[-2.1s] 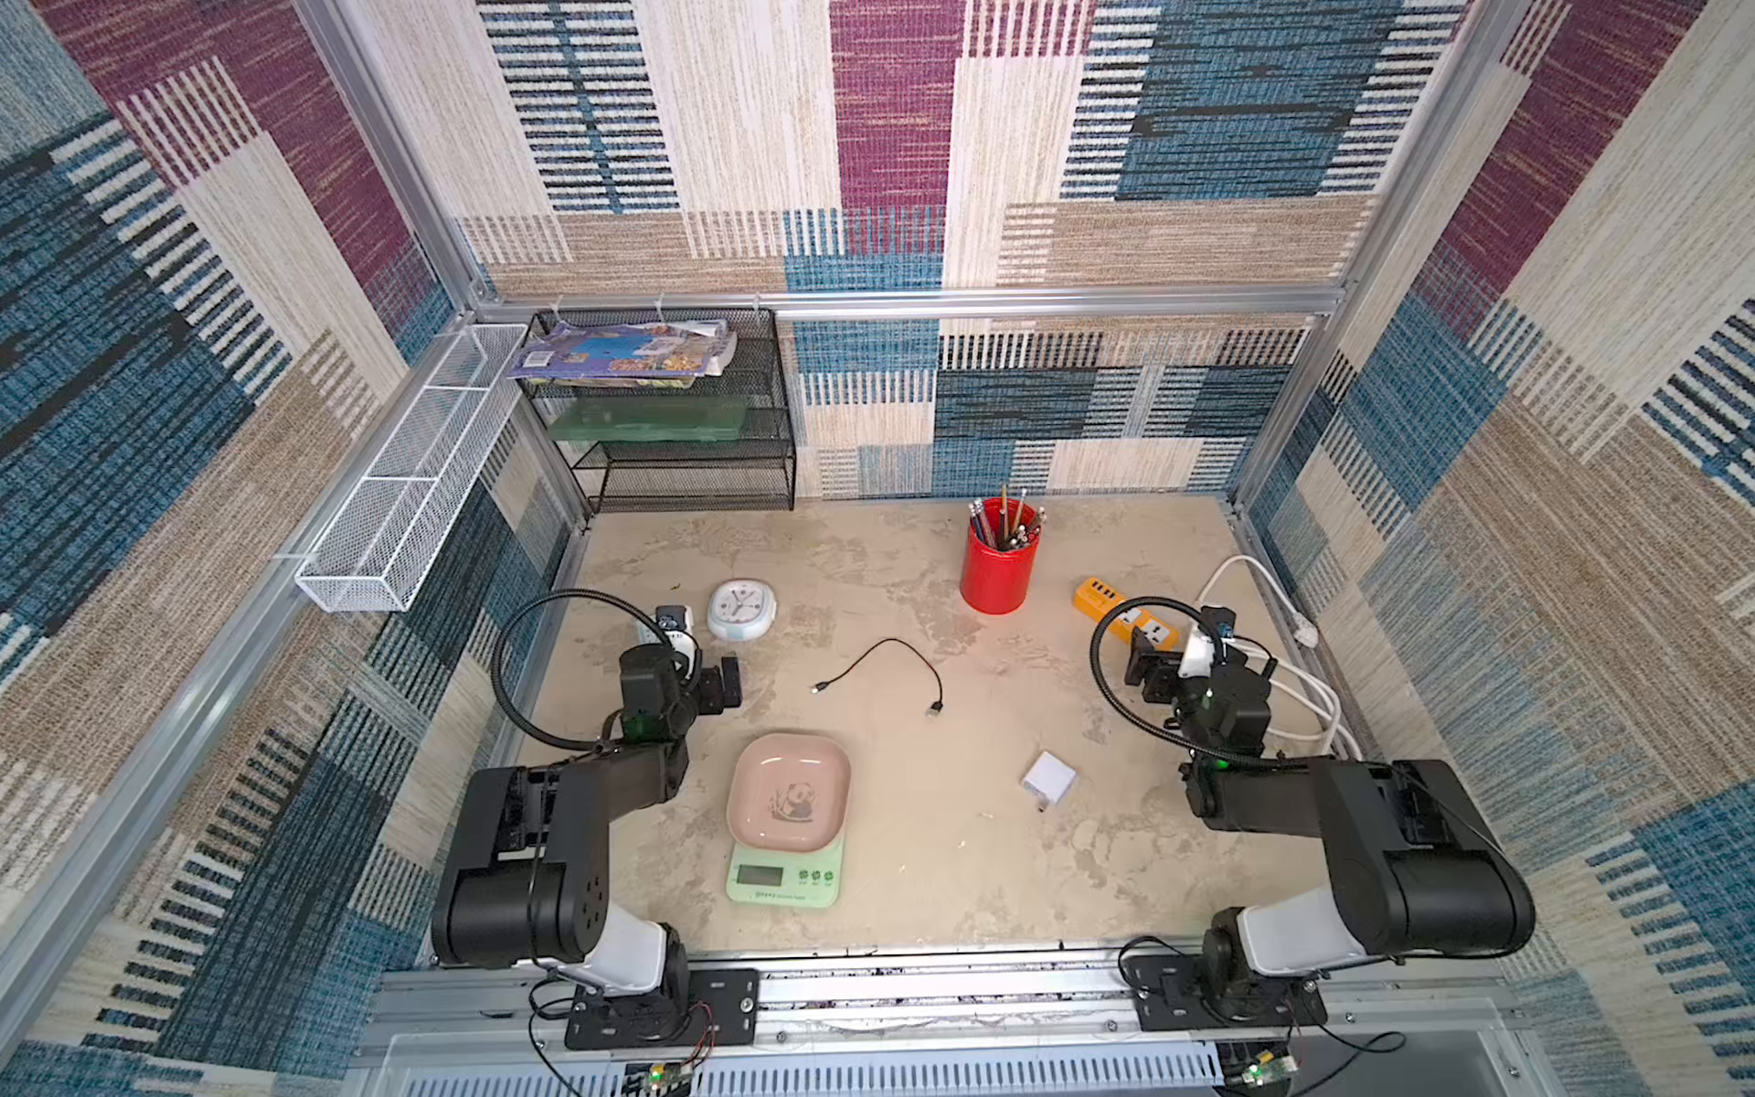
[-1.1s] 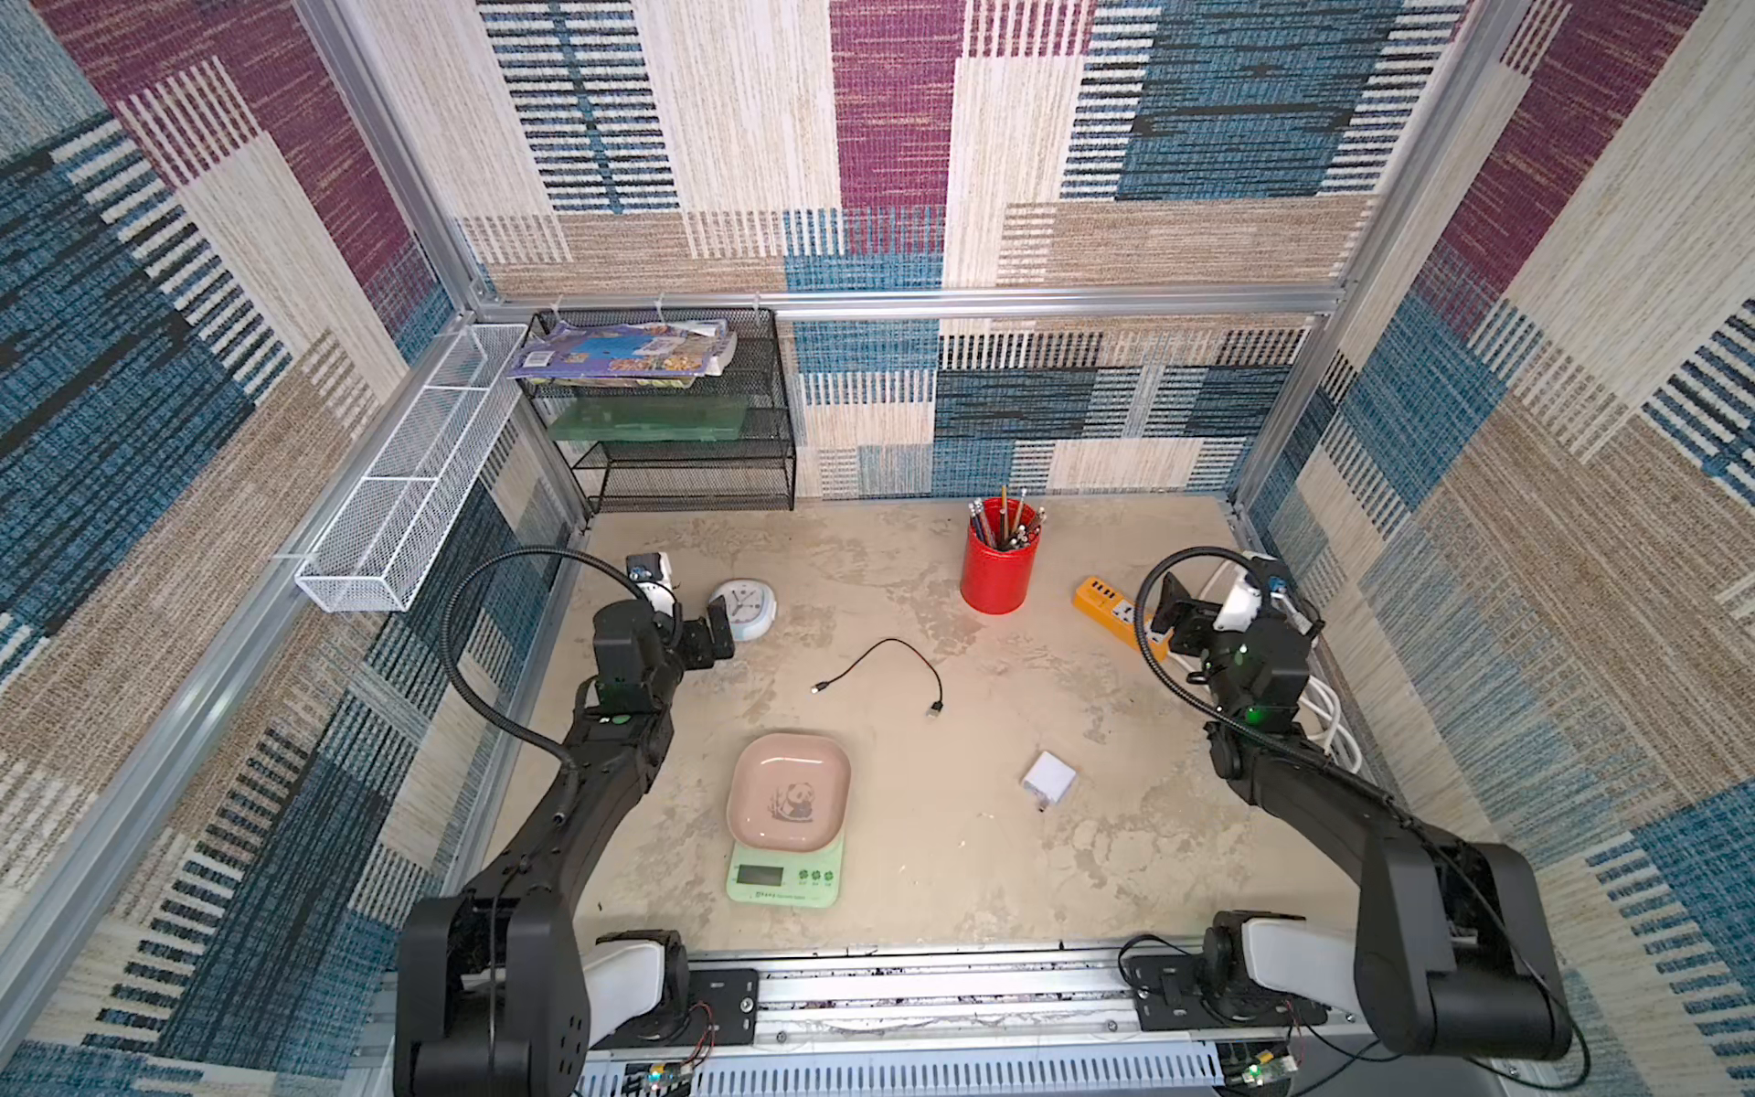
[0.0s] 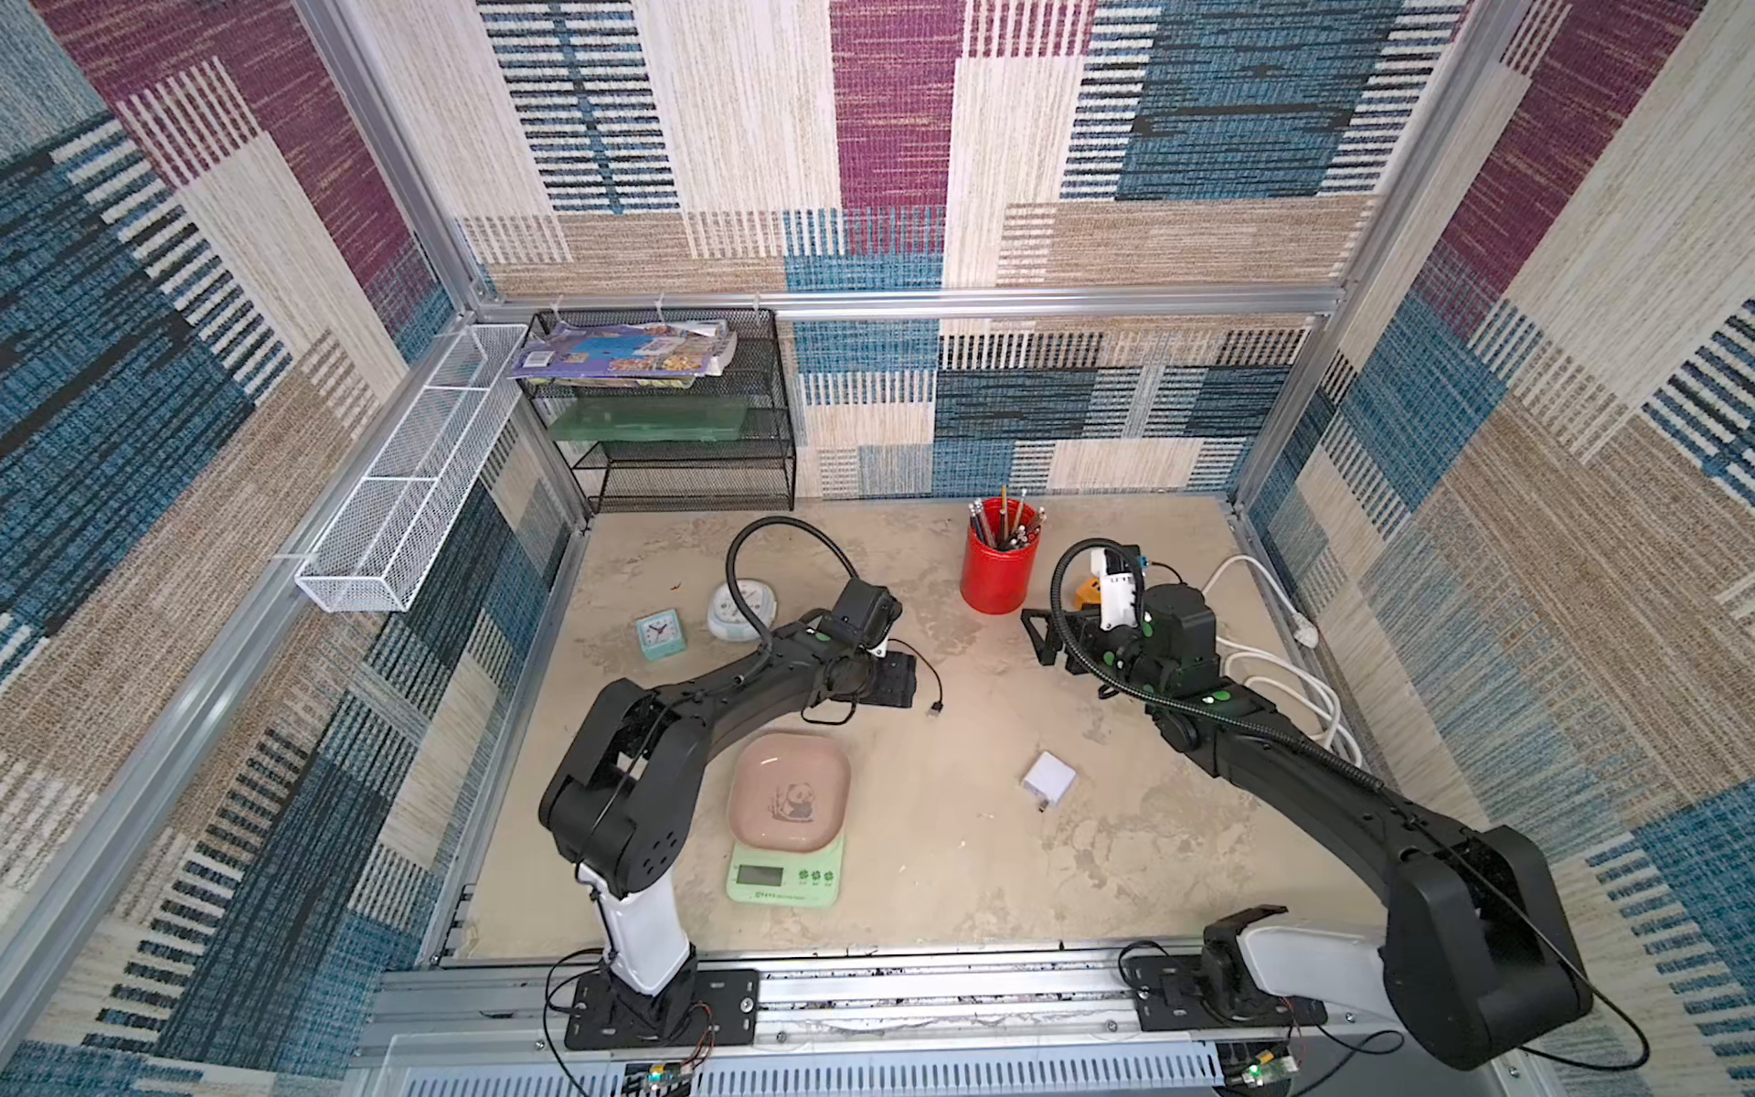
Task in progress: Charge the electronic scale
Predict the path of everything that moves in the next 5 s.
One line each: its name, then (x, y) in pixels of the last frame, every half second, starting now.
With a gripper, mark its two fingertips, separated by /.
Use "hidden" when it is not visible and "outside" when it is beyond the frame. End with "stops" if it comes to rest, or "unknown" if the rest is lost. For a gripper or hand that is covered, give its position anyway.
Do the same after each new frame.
black USB cable: (894, 642) (894, 642) (894, 642) (926, 624) (960, 598) (965, 609) (979, 609) (988, 605) (986, 596) stops
robot's left gripper: (869, 682)/(913, 686) (889, 675)/(938, 663) (919, 658)/(932, 652) (963, 616)/(964, 616) (998, 589)/(999, 589) (1004, 601)/(1004, 601) (953, 618)/(981, 639) (952, 652)/(979, 702) (966, 628)/(978, 648) stops
robot's right gripper: (1023, 614)/(1080, 609) (1012, 621)/(1058, 618) (1030, 625)/(1067, 623) (1029, 632)/(1057, 622) (1017, 645)/(1036, 615) (995, 651)/(1003, 635) (1009, 596)/(1010, 595) (1008, 577)/(1009, 577) (999, 590)/(999, 591) stops

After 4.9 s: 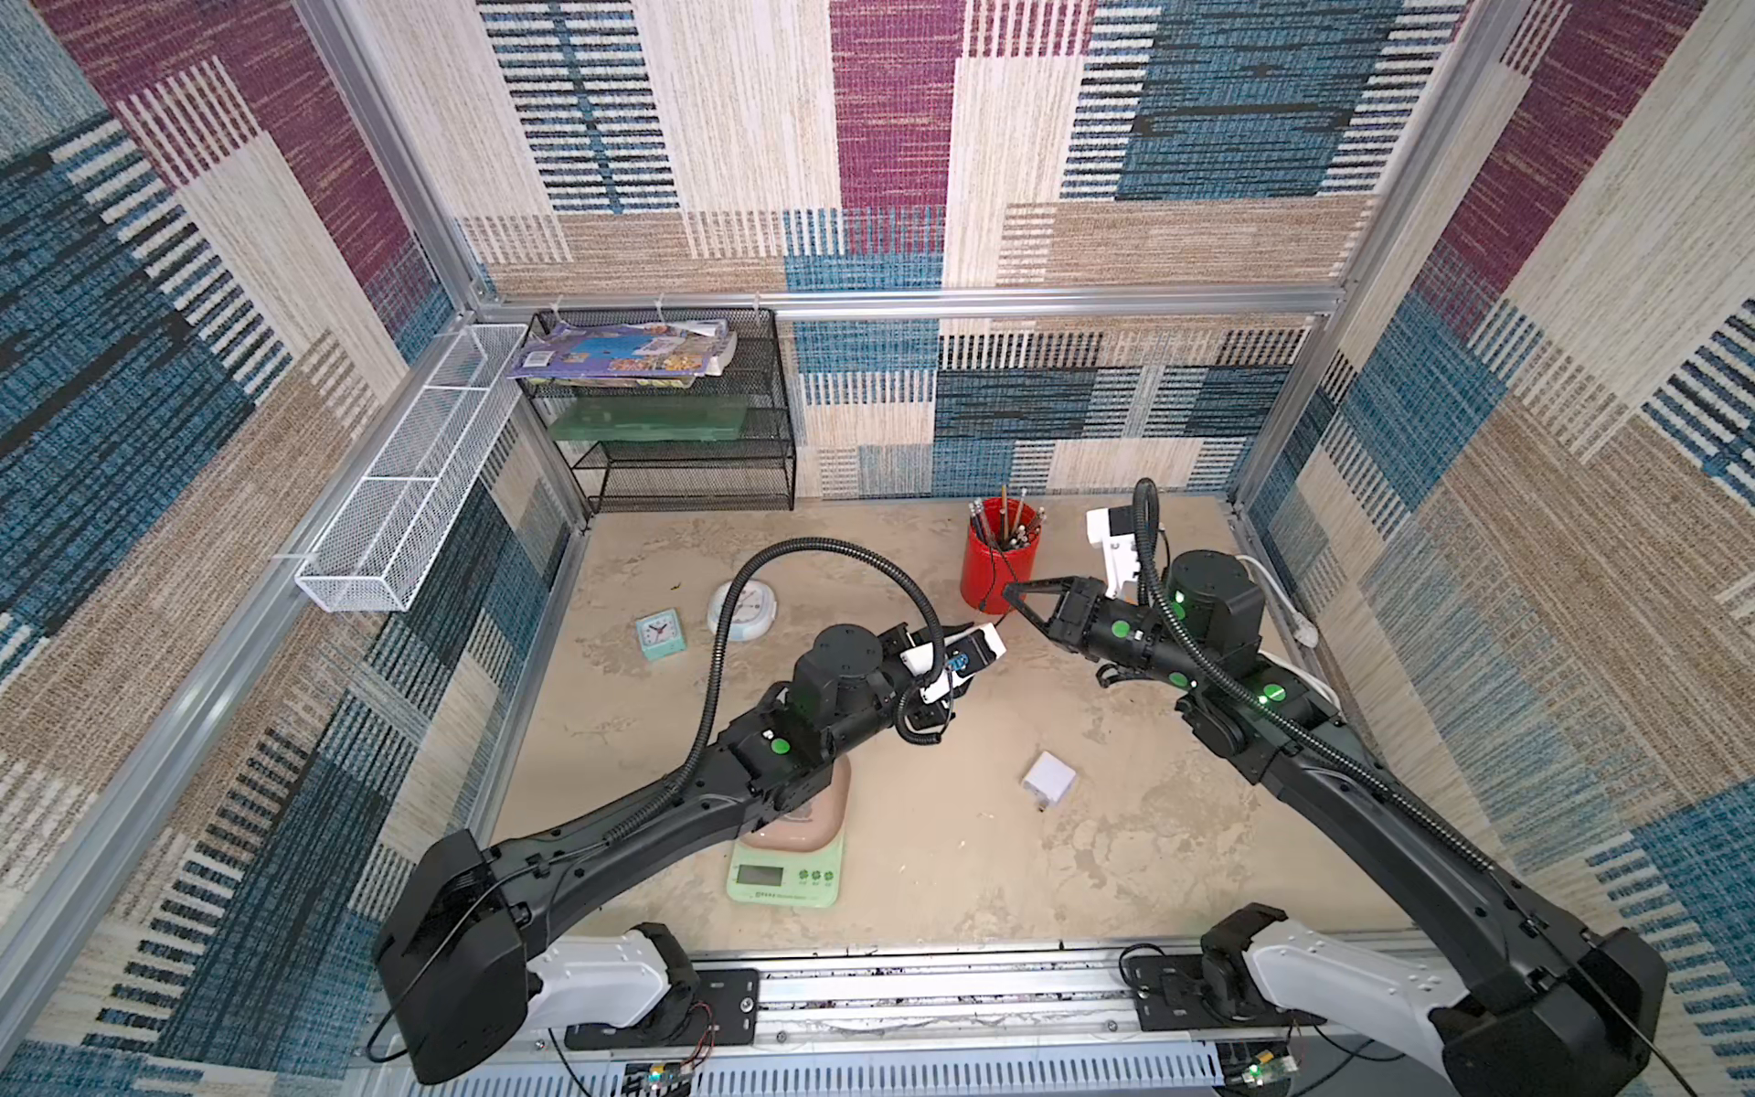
black USB cable: (993, 584) (995, 584) (1006, 647) (998, 691) (998, 694) (998, 707) (1003, 713) (1042, 695) (1100, 660) (1141, 654) (1160, 655)
robot's left gripper: (971, 627)/(984, 651) (980, 634)/(983, 639) (963, 647)/(964, 650) (952, 682)/(953, 686) (955, 693)/(956, 697) (955, 693)/(956, 697) (957, 693)/(958, 697) (935, 678)/(953, 741) (983, 716)/(1018, 770) (995, 731)/(1053, 779) (1018, 751)/(1071, 797)
robot's right gripper: (1004, 590)/(1005, 591) (1009, 591)/(1011, 593) (1041, 600)/(1056, 593) (1007, 692)/(1017, 641) (973, 696)/(975, 649) (963, 686)/(964, 663) (959, 685)/(959, 679) (1001, 641)/(1002, 637) (1084, 572)/(1086, 572) (1142, 567)/(1144, 567) (1155, 569)/(1158, 570)

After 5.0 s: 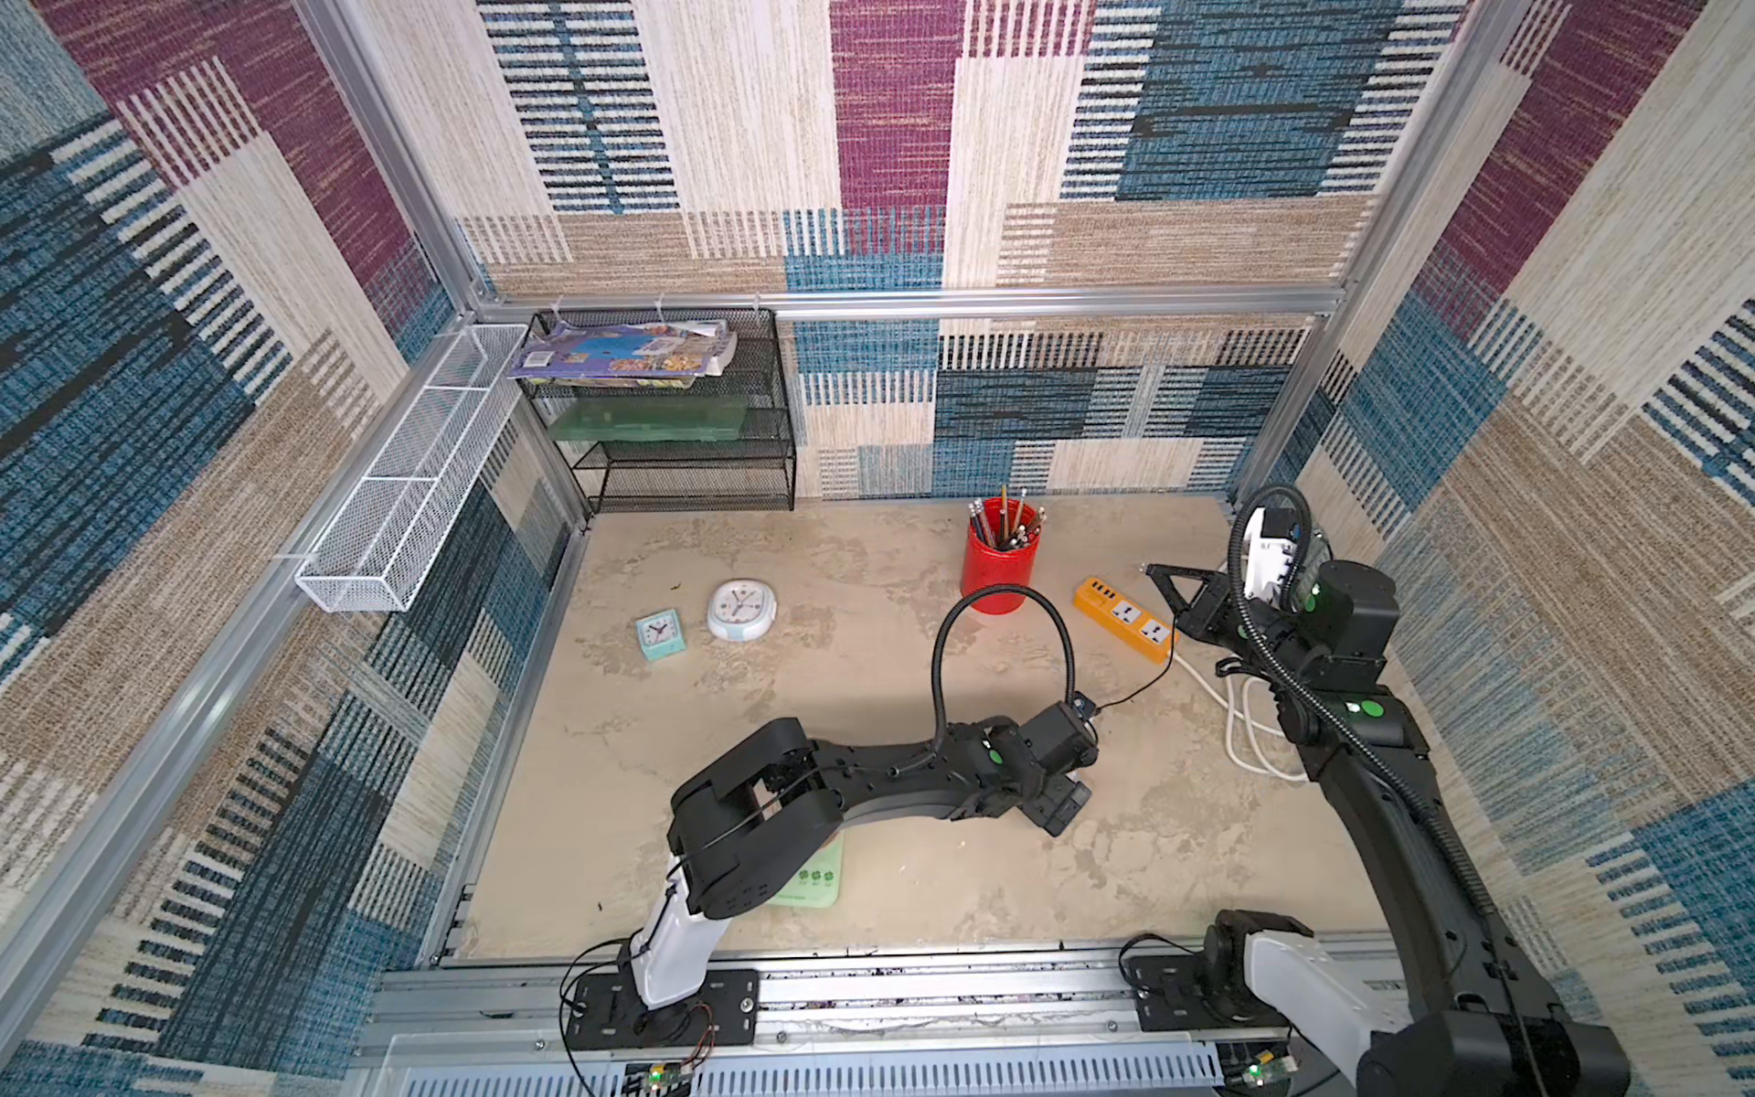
black USB cable: (1160, 655) (1163, 653) (1141, 653) (1074, 685) (1021, 713) (1001, 713) (1001, 713) (998, 716) (995, 711) stops
white charger adapter: hidden hidden hidden (953, 682) (925, 680) (913, 677) stops
robot's left gripper: (1018, 751)/(1071, 797) (1020, 770)/(1051, 798) (999, 737)/(1021, 766) (920, 663)/(942, 697) (895, 665)/(915, 701) stops
robot's right gripper: (1155, 569)/(1158, 570) (1159, 567)/(1161, 568) (1121, 571)/(1123, 571) (1032, 612)/(1033, 611) (962, 656)/(963, 654) (941, 664)/(943, 662) (938, 664)/(940, 662) (934, 669)/(936, 668) (936, 670)/(952, 656) (1049, 589)/(1094, 584) (1142, 567)/(1191, 589)

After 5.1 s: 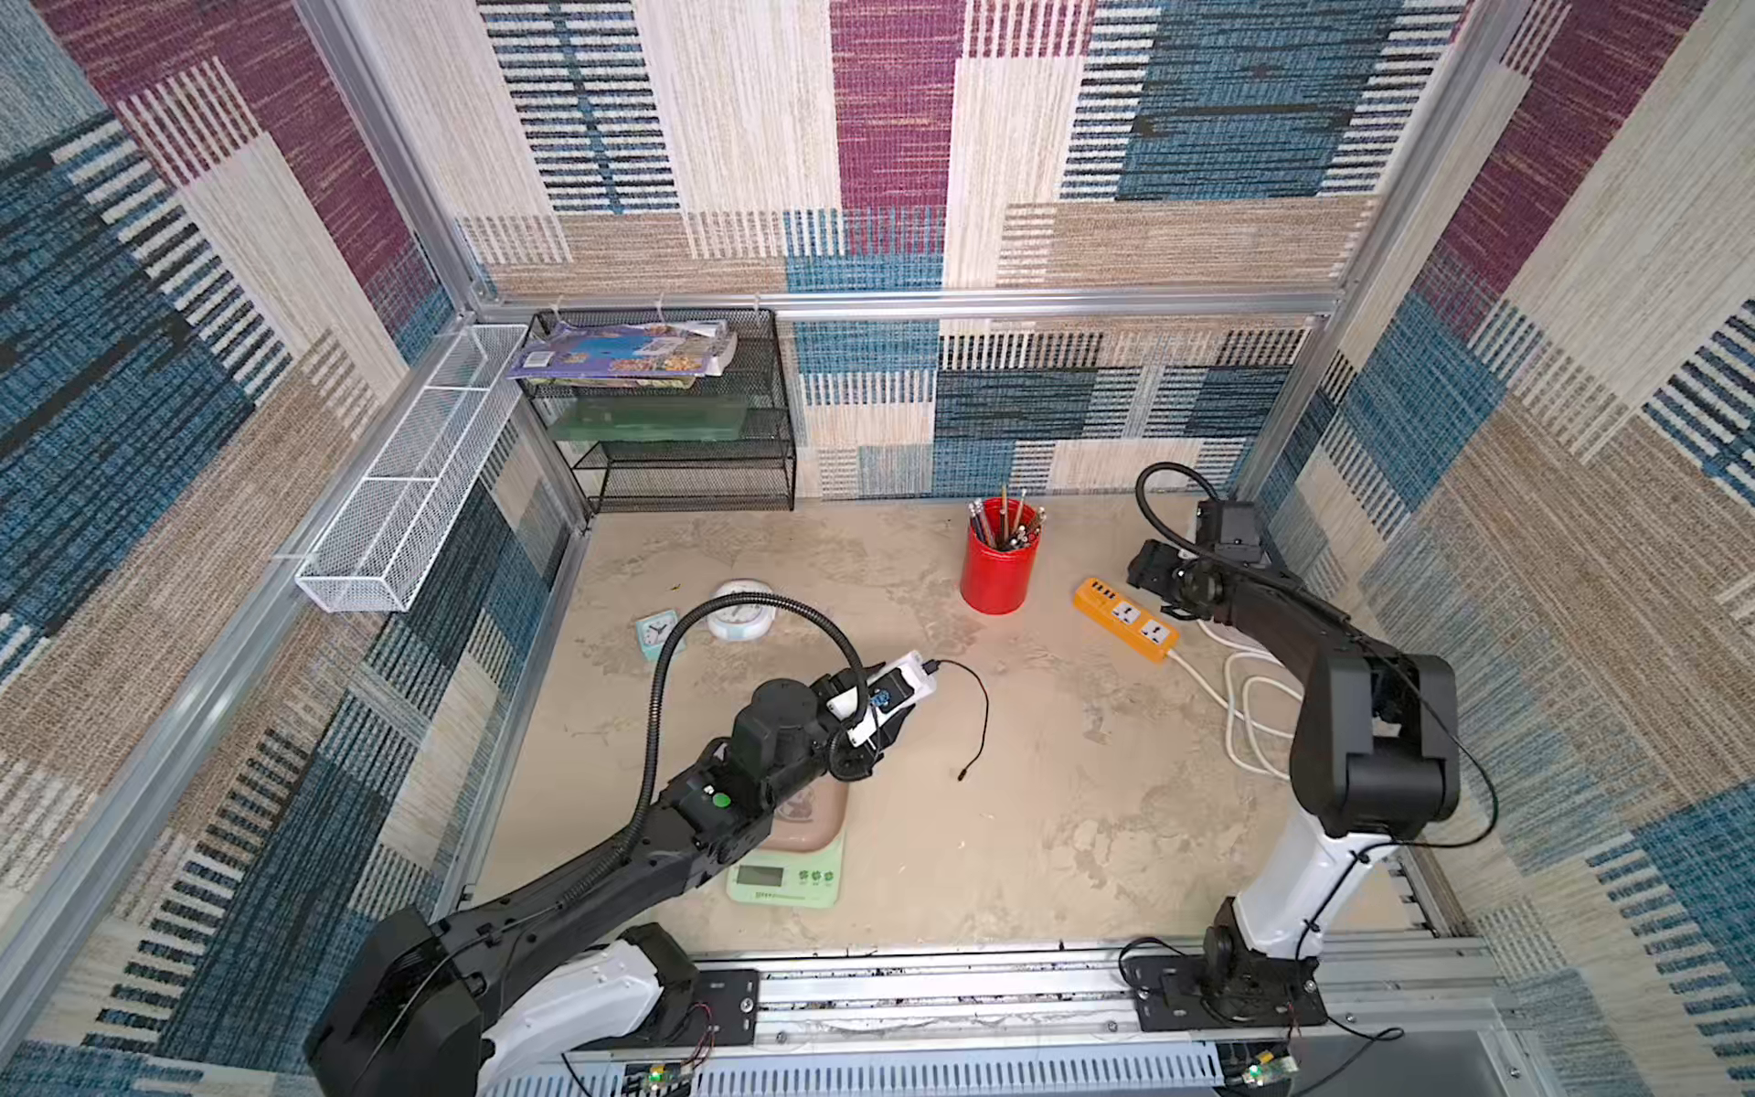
black USB cable: (984, 705) (983, 707) (982, 711) (983, 713) (988, 715) (974, 731) (983, 736) (1057, 736) (1104, 757) stops
white charger adapter: (908, 675) (909, 681) (908, 684) (911, 688) (913, 687) (913, 682) (943, 668) (987, 650) hidden hidden hidden
orange power strip: (1124, 617) (1112, 645) (1096, 681) (1094, 697) (1094, 697) (1094, 697) hidden (1094, 697) stops
robot's right gripper: (1134, 565)/(1179, 587) (1091, 584)/(1129, 602) (1032, 643)/(1069, 655) (997, 632)/(1035, 636) (922, 676)/(955, 661) (916, 690)/(938, 676) (927, 680)/(937, 675) (1038, 663)/(1057, 665) (1107, 685)/(1127, 691) stops

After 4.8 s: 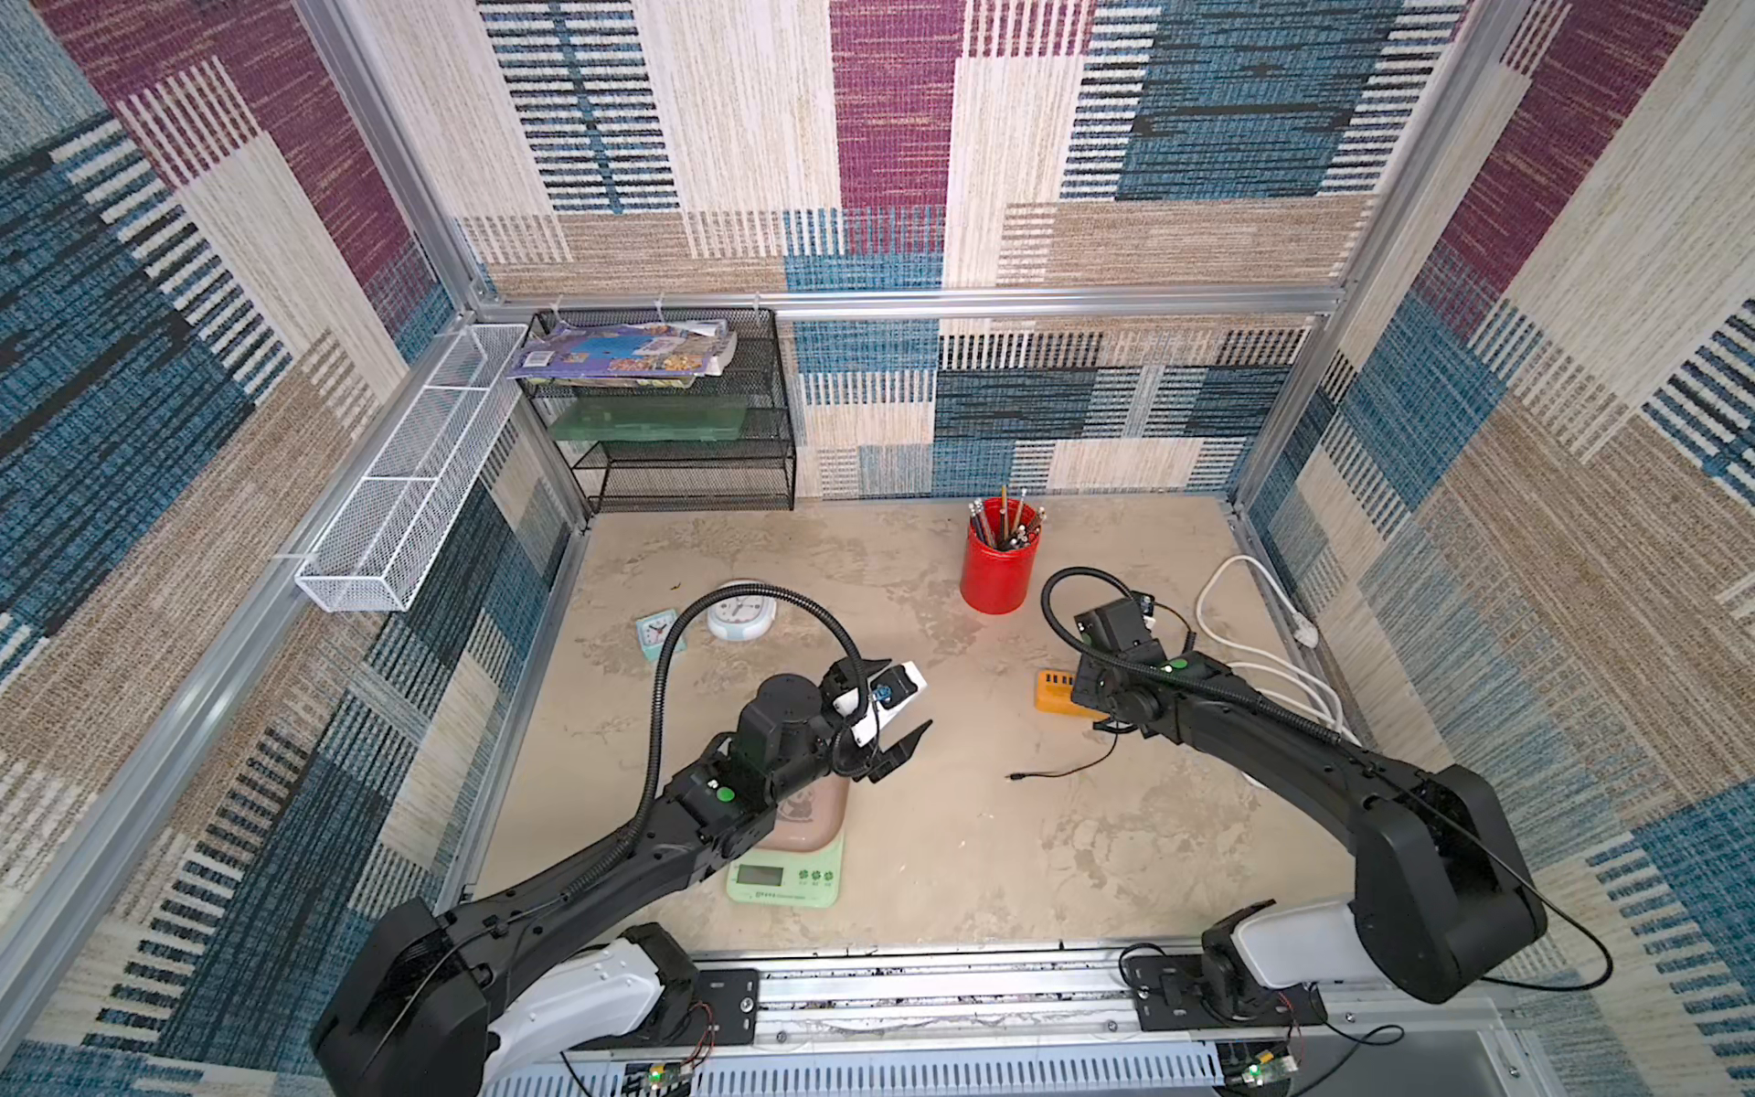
black USB cable: (1097, 754) (1095, 756) (1087, 753) (1054, 743) (1031, 735) (1030, 734) (1031, 735) (1031, 735) (1031, 735) (1031, 735) hidden
orange power strip: (1094, 697) (1089, 698) (1078, 697) (1042, 688) (1016, 680) stops
robot's left gripper: (890, 665)/(927, 721) (892, 663)/(929, 719) (893, 663)/(930, 719) (892, 664)/(929, 720) (889, 667)/(926, 723) (885, 668)/(923, 724) (885, 673)/(921, 729) (885, 696)/(918, 752) (881, 698)/(914, 758) stops
robot's right gripper: (1097, 679)/(1116, 685) (1096, 675)/(1116, 680) (1084, 685)/(1103, 689) (1023, 675)/(1042, 676) (1006, 669)/(1024, 670) (992, 632)/(1038, 634) (1019, 648)/(1069, 648) (984, 758)/(1019, 733) (970, 784)/(994, 739) (990, 794)/(1005, 754) (979, 766)/(980, 761)

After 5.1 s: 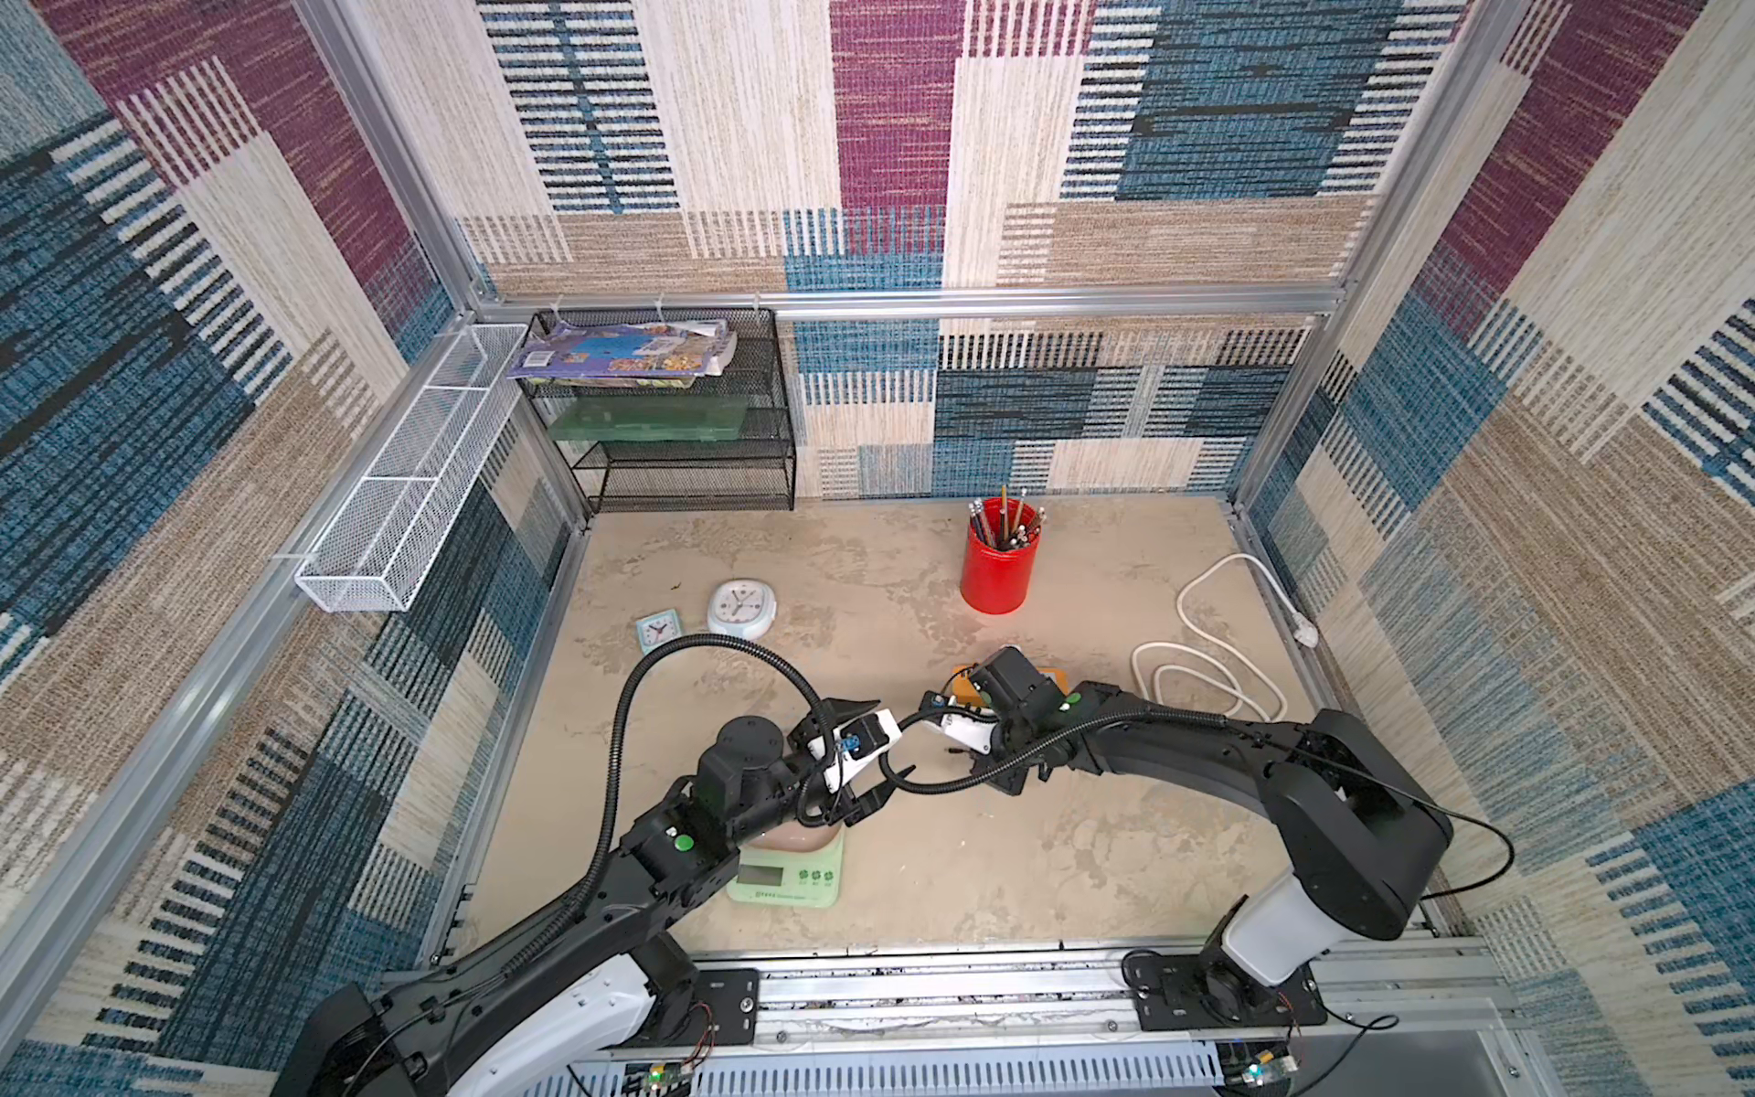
robot's left gripper: (878, 705)/(910, 765) (896, 692)/(925, 740) (929, 680)/(942, 711) (946, 684)/(951, 699) (950, 693)/(951, 695) (955, 689)/(955, 691) (958, 690)/(959, 691) (960, 691)/(960, 693) (918, 661)/(938, 698) (753, 679)/(814, 685) (696, 779)/(757, 765)
robot's right gripper: (976, 756)/(976, 754) (969, 697)/(970, 695) (968, 696)/(968, 694) (967, 699)/(968, 696) (972, 700)/(974, 690) (969, 706)/(972, 685) (965, 704)/(967, 686) (967, 695)/(967, 693) (968, 689)/(968, 686) (965, 658)/(966, 656) (946, 691)/(946, 689)

